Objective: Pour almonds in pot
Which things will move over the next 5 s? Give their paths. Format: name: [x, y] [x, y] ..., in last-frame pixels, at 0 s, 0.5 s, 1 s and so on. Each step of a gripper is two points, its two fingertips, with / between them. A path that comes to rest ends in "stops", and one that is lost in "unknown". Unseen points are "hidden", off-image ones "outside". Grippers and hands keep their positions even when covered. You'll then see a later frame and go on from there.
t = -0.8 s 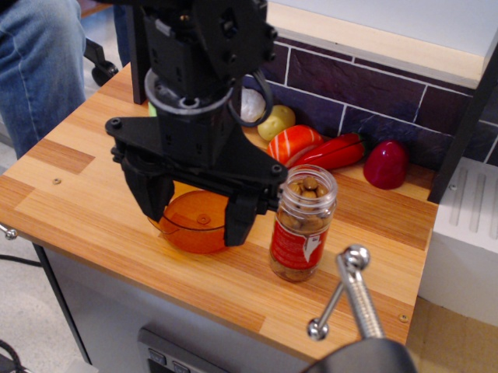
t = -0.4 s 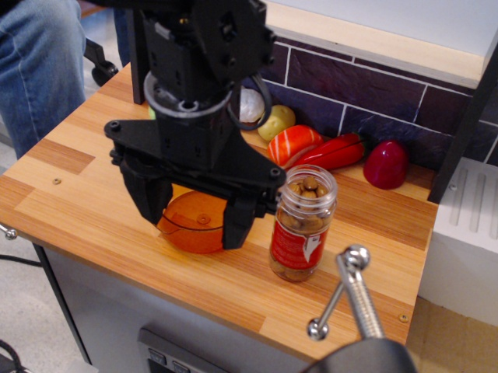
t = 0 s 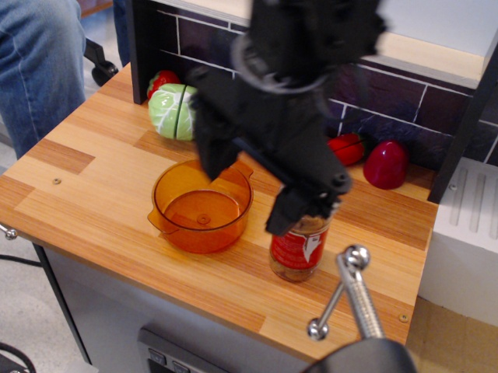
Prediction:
clear almond jar with red label: [302, 225] [302, 225] [302, 225] [302, 225] [293, 227] [282, 228] [283, 219] [290, 198] [297, 178] [290, 155] [289, 139]
almonds: [302, 228] [302, 228] [302, 228] [302, 228] [293, 230] [282, 230] [283, 221] [289, 199] [296, 178] [285, 155] [281, 141]
black robot gripper: [212, 178]/[275, 232] [252, 186]/[299, 242] [292, 195]/[323, 252] [332, 203]/[347, 262] [318, 203]/[322, 258] [296, 200]/[291, 253] [296, 190]/[292, 238] [303, 171]/[300, 204] [310, 152]/[308, 170] [304, 132]/[301, 147] [306, 120]/[302, 131]

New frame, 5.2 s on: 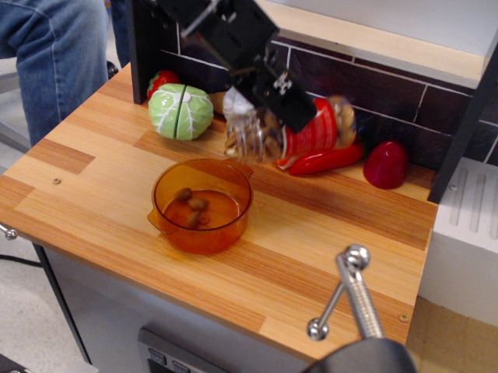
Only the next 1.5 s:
clear almond jar with red label: [290, 131] [288, 127] [286, 124] [284, 121]
almonds: [280, 134] [251, 160] [222, 186] [198, 207]
black robot gripper: [309, 113]/[305, 124] [309, 109]/[305, 121] [310, 105]/[305, 119] [310, 102]/[305, 117]

